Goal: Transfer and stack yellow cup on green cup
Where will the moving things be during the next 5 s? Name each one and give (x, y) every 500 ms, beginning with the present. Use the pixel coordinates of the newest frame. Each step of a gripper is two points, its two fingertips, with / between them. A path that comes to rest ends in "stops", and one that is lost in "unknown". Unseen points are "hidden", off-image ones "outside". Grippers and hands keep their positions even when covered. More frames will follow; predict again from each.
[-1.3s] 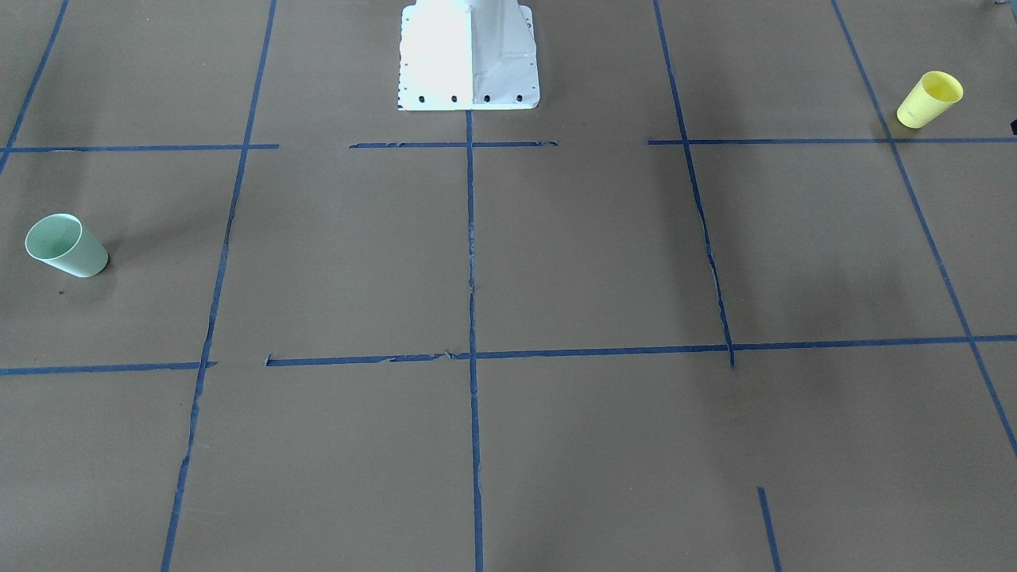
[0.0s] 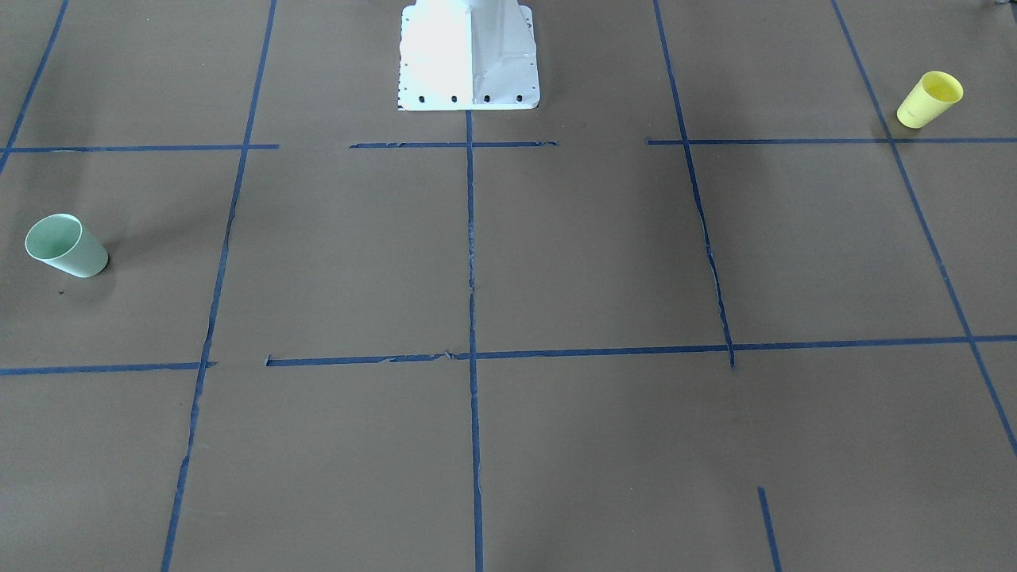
robot's left gripper: outside outside/(975, 183) (940, 189)/(893, 218) (920, 154)/(899, 196) (913, 95)/(914, 138) (888, 72)/(898, 108) (888, 71)/(897, 106) (890, 77)/(895, 112) (904, 78)/(908, 113) (916, 84)/(919, 119) (928, 88)/(931, 124)

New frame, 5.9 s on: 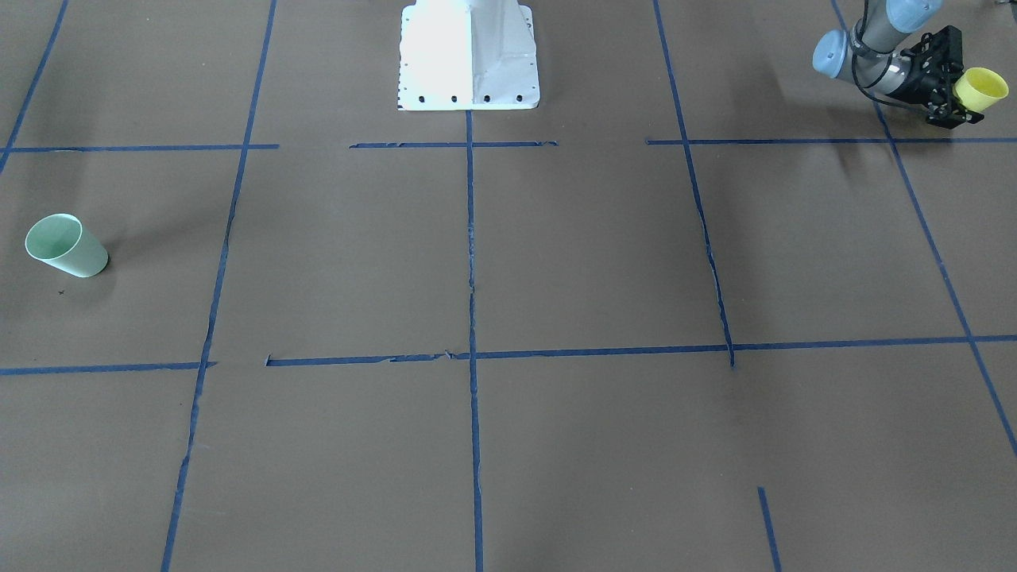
yellow cup: (974, 92) hidden hidden hidden hidden hidden hidden (666, 331) (600, 309) (531, 287) (496, 277)
robot's left gripper: (980, 92)/(981, 120) outside outside outside outside outside (904, 418)/(835, 404) (694, 373)/(632, 366) (597, 330)/(537, 333) (544, 306)/(486, 309) (515, 310)/(459, 316)
robot's right gripper: outside outside outside outside outside outside outside outside outside (44, 263)/outside (155, 249)/(73, 261)

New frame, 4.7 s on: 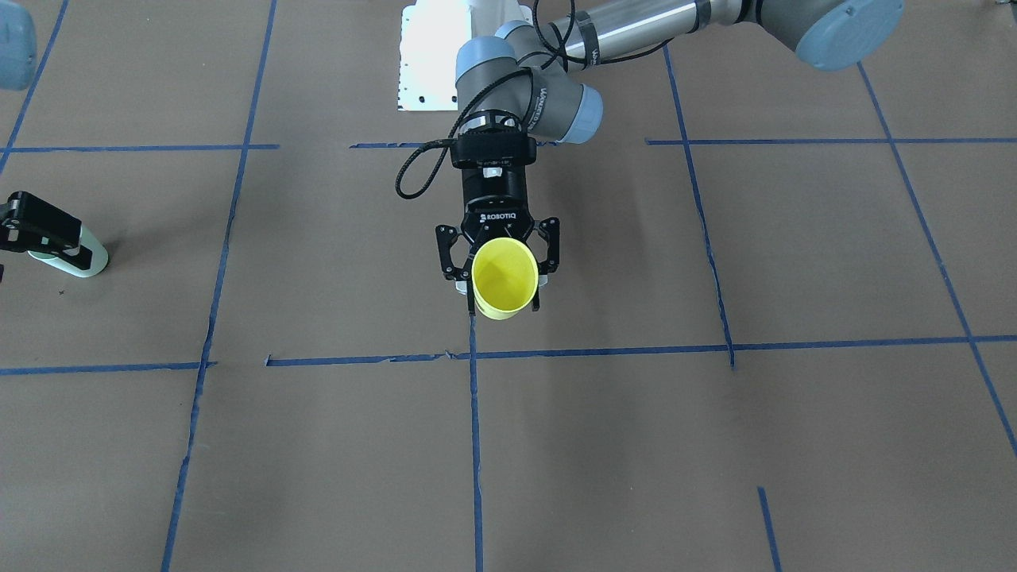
yellow cup: (504, 278) (491, 276) (478, 275) stops
robot's left gripper: (533, 309)/(476, 313) (510, 307)/(455, 312) stops
robot's right gripper: (82, 259)/(2, 272) (212, 247)/(131, 258) (347, 271)/(263, 277) (450, 279)/(363, 280) (464, 275)/(389, 277) (465, 273)/(400, 276) (474, 279)/(418, 283) (472, 283)/(423, 287) (469, 282)/(428, 285) stops

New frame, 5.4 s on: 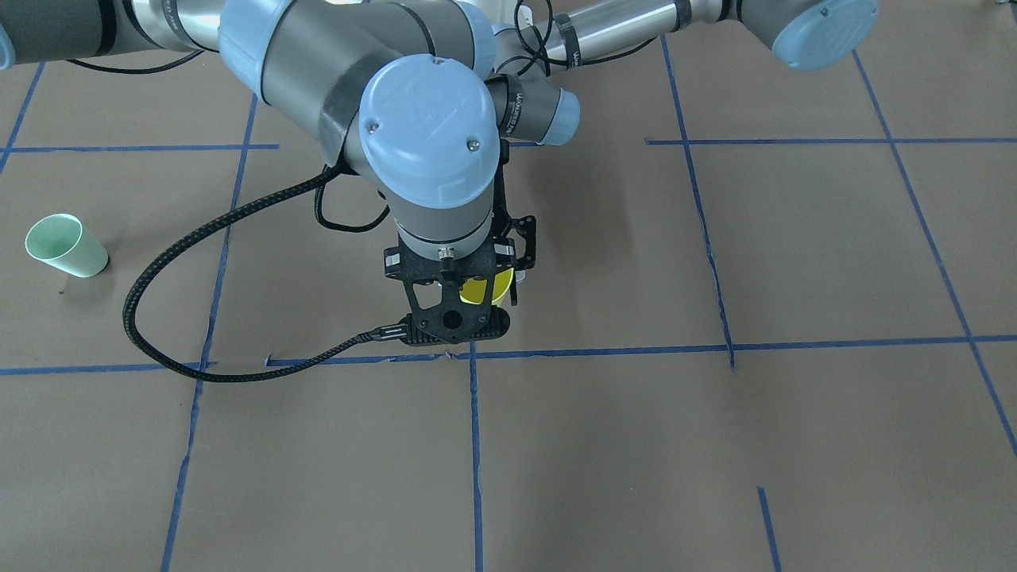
yellow cup: (483, 272) (491, 268) (496, 264) (466, 267) (363, 286) (264, 261) (166, 212) (100, 187) (52, 175) (42, 200) (39, 205)
robot's left gripper: (511, 303)/(457, 308) (515, 303)/(457, 309) (526, 299)/(455, 306) (542, 306)/(471, 314) (605, 350)/(528, 360) (687, 376)/(603, 376) (747, 388)/(668, 379) (753, 315)/(679, 308) (758, 240)/(685, 236) (758, 230)/(685, 226) (757, 229)/(684, 225)
robot's right gripper: (459, 281)/(443, 283) (454, 280)/(452, 280) (460, 263)/(457, 263) (429, 255)/(426, 256) (321, 288)/(318, 288) (193, 260)/(190, 260) (111, 209)/(109, 209) (56, 172)/(54, 173) (16, 171)/(13, 171) (7, 200)/(5, 201) (5, 205)/(3, 206)

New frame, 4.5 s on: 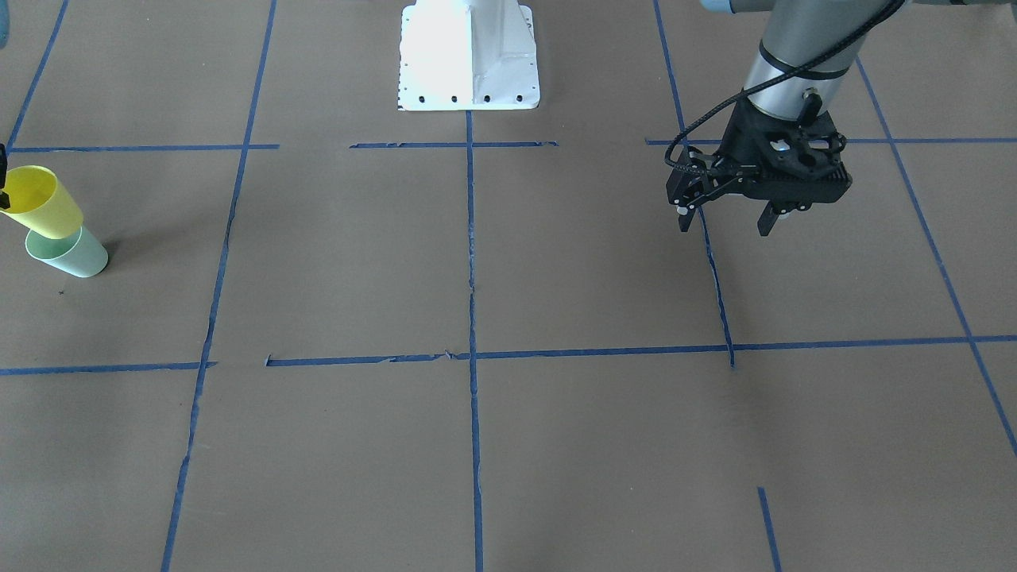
yellow cup: (41, 202) (39, 205) (36, 209) (33, 213) (43, 224) (54, 234) stops
robot's left gripper: (758, 230)/(685, 226) (757, 229)/(684, 225) (756, 226)/(683, 221) (756, 225)/(683, 220) (756, 225)/(683, 220) (756, 225)/(683, 220) (756, 225)/(683, 220) (796, 232)/(722, 221) (977, 223)/(903, 204) outside/(965, 156) outside/(981, 135)
robot's right gripper: (6, 201)/(5, 201) (5, 206)/(3, 206) outside outside outside (1, 212)/outside (6, 204)/outside outside outside stops

